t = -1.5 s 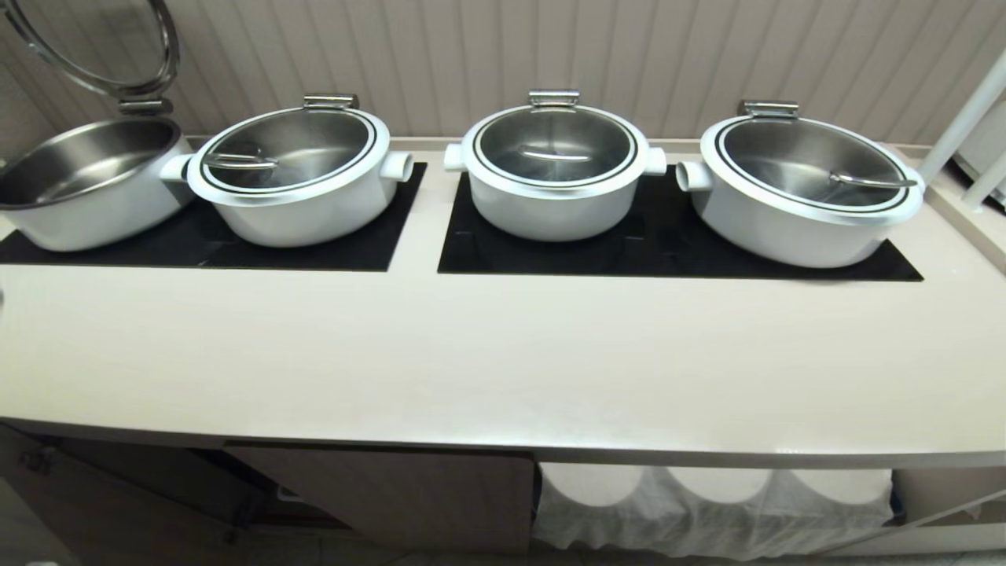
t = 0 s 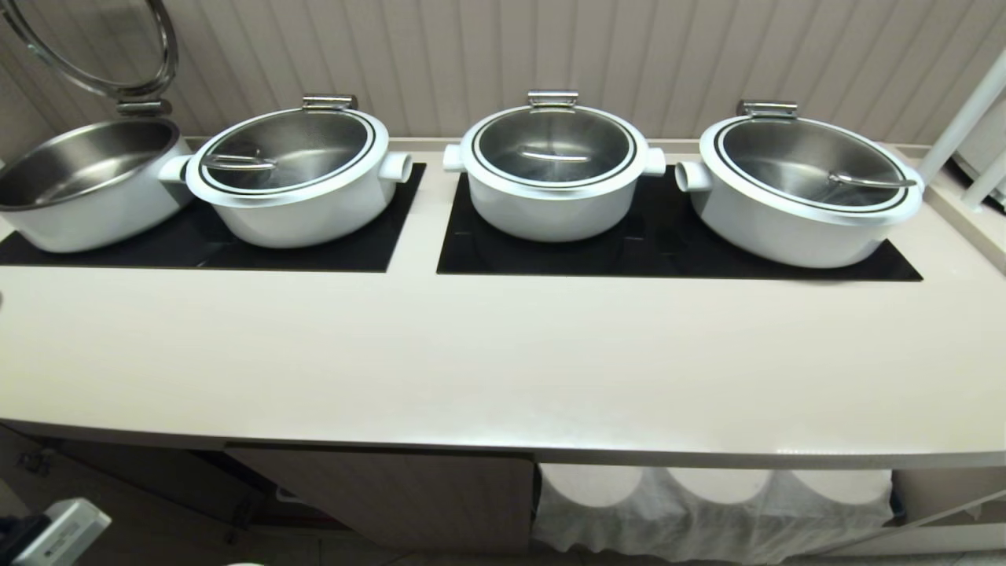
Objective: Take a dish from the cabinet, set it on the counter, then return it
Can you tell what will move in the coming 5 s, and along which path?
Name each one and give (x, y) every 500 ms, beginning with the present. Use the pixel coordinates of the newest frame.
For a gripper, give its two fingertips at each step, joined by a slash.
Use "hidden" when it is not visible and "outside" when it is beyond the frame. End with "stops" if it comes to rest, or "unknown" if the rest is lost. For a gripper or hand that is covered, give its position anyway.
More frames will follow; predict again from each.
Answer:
white bowl: (245, 564) (273, 536) (300, 508) (344, 445) (373, 379) (381, 357) (392, 346) (402, 347) stops
robot's left gripper: outside outside (278, 504)/(288, 503) (319, 442)/(329, 440) (345, 389)/(353, 386) (350, 373)/(359, 369) (362, 368)/(370, 364) (374, 363)/(382, 358) (380, 368)/(387, 364) (380, 369)/(391, 363) (364, 375)/(403, 351)

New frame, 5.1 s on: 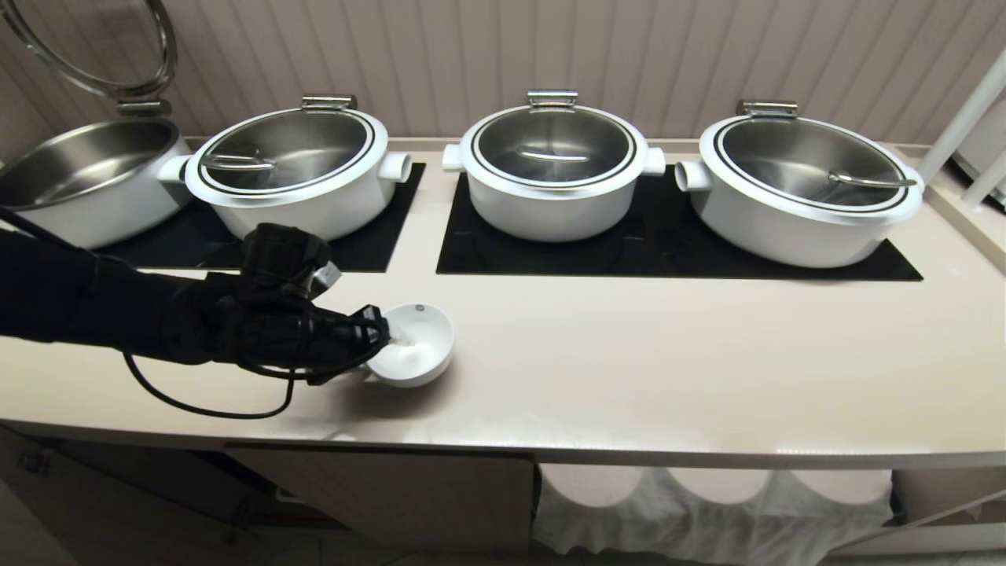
robot's left gripper: (363, 375)/(404, 350) (356, 372)/(406, 341) (349, 363)/(405, 335) (343, 340)/(400, 313) (336, 343)/(386, 320) (341, 350)/(343, 349) (304, 367)/(306, 367) (214, 428)/(216, 428) outside outside outside

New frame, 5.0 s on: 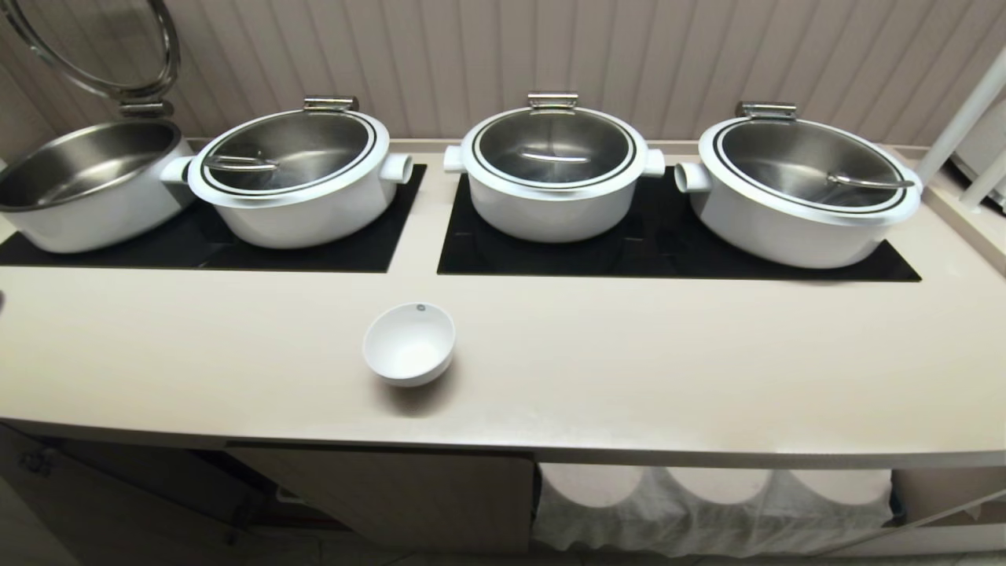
robot's left gripper: outside outside outside outside outside outside outside outside (58, 424)/(62, 424) (125, 363)/(127, 363) (175, 373)/(177, 372)

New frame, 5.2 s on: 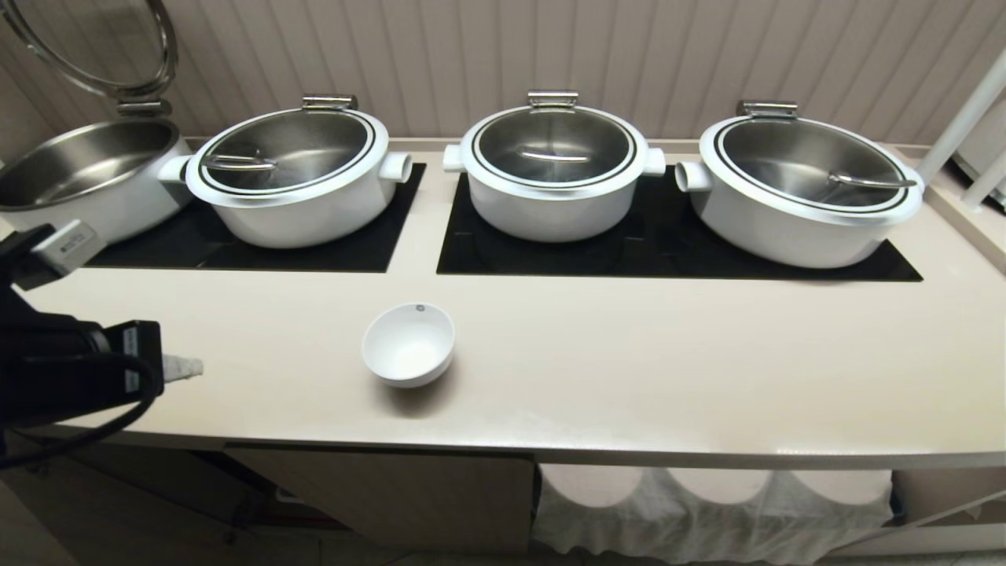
robot's left gripper: (193, 374)/(195, 373) (258, 381)/(260, 380) (301, 350)/(304, 349) (303, 346)/(345, 336) (317, 334)/(377, 319) (343, 337)/(407, 323) (347, 337)/(413, 324) (352, 349)/(418, 337) (355, 355)/(421, 343) (358, 354)/(424, 344) (377, 351)/(409, 346)

